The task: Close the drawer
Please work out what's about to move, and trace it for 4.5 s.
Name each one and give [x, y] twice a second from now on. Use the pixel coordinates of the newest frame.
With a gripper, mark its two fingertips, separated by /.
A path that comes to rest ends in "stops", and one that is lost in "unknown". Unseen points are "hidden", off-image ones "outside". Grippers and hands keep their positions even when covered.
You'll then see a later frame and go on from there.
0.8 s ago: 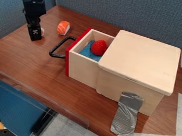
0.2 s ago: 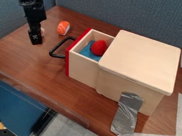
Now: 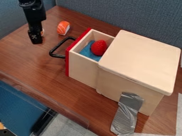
wooden drawer with red front and black handle: [102, 60] [102, 60] [102, 60] [103, 60] [107, 62] [113, 64] [123, 69] [131, 73] [134, 74] [134, 74]
black robot gripper: [38, 43]/[44, 20] [40, 42]/[47, 28] [43, 48]/[52, 36] [47, 53]/[57, 41] [53, 53]/[63, 43] [58, 57]/[68, 46] [67, 66]/[77, 53] [75, 71]/[85, 58] [79, 66]/[89, 53] [67, 47]/[75, 36]

